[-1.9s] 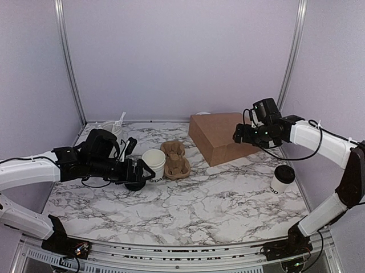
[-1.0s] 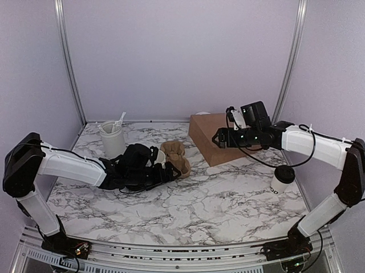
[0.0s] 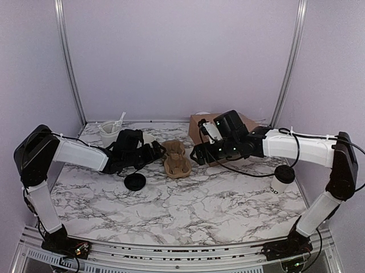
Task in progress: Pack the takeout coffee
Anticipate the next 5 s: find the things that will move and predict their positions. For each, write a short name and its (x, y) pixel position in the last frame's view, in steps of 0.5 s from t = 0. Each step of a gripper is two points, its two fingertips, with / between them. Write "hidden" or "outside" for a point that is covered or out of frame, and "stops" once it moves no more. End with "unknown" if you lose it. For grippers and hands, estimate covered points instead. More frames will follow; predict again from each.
brown pulp cup carrier: (176, 158) (176, 158) (176, 158) (176, 158) (176, 158) (176, 158) (176, 158) (176, 158) (179, 161) (181, 166) (181, 168)
brown pulp cup carrier: (176, 159) (176, 159) (176, 159) (176, 159) (176, 159) (176, 159) (176, 159) (176, 159) (179, 163) (181, 168) (181, 170)
robot's left gripper: (149, 159)/(165, 150) (142, 160)/(156, 151) (128, 155)/(142, 146) (121, 155)/(137, 147) (121, 155)/(136, 147) (121, 156)/(136, 147) (121, 156)/(137, 148) (124, 159)/(139, 150) (132, 168)/(146, 159) (147, 180)/(162, 173) (154, 183)/(167, 176)
robot's right gripper: (191, 157)/(208, 151) (167, 167)/(177, 160) (163, 171)/(170, 167) (165, 172)/(170, 169) (166, 172)/(171, 169) (168, 174)/(172, 171) (170, 173)/(172, 172) (171, 172)/(171, 171) (172, 172)/(173, 172) (174, 178)/(174, 178) (175, 181)/(175, 180)

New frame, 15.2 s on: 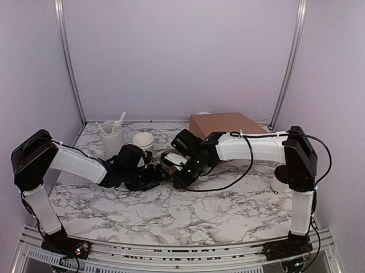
robot's right gripper: (175, 187)/(180, 183) (175, 188)/(179, 184) (175, 186)/(176, 185) (172, 183)/(173, 183) (173, 181)/(173, 181) (173, 181)/(173, 181) (173, 181)/(173, 181) (173, 181)/(173, 181) (173, 180)/(173, 180) (173, 179)/(173, 179) (174, 176)/(174, 175)

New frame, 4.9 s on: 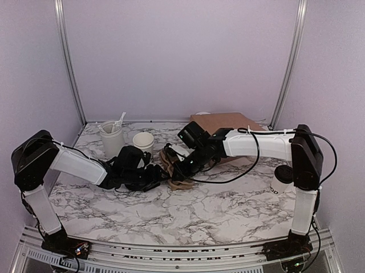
brown pulp cup carrier: (177, 164) (181, 151) (189, 132) (194, 125) (197, 125) (198, 127) (201, 125) (206, 133) (221, 162) (237, 192) (240, 198)
brown pulp cup carrier: (177, 171) (176, 169) (177, 166) (180, 163) (181, 162) (181, 162) (182, 159) (181, 147) stops
robot's left gripper: (160, 184)/(170, 177) (160, 185)/(170, 178) (168, 173)/(177, 167) (175, 159)/(183, 154) (167, 166)/(178, 160) (169, 179)/(181, 176) (187, 184)/(199, 181) (183, 166)/(194, 162) (175, 162)/(187, 157) (174, 158)/(186, 153) (162, 155)/(176, 149)
robot's right gripper: (174, 178)/(174, 178) (177, 162)/(177, 162) (188, 140)/(188, 140) (192, 133)/(192, 133) (194, 136)/(194, 136) (195, 138)/(195, 138) (199, 136)/(199, 136) (206, 144)/(206, 144) (216, 181)/(216, 181) (229, 210)/(234, 208) (221, 184)/(240, 182)

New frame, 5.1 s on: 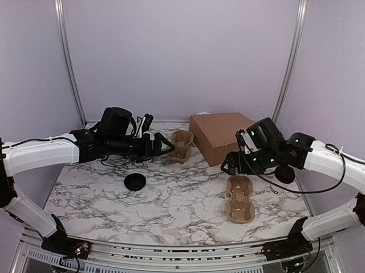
brown paper bag: (226, 137) (226, 137) (226, 137) (226, 137) (226, 137) (234, 130) (232, 122) (214, 130) (195, 152) (187, 180) (175, 191)
robot's left gripper: (158, 154)/(174, 148) (145, 157)/(162, 151) (141, 154)/(157, 148) (134, 149)/(150, 141) (132, 148)/(147, 139) (133, 149)/(149, 141) (134, 150)/(150, 142) (143, 156)/(160, 149) (146, 161)/(164, 154) (151, 174)/(169, 168) (141, 166)/(159, 161)
robot's right gripper: (222, 168)/(241, 168) (254, 128)/(271, 136) (259, 118)/(272, 127) (259, 114)/(267, 122) (259, 120)/(260, 121) (260, 90)/(260, 90) (234, 71)/(234, 71) (206, 67)/(206, 67) (175, 85)/(175, 85) (144, 127)/(146, 126) (144, 142)/(161, 133)

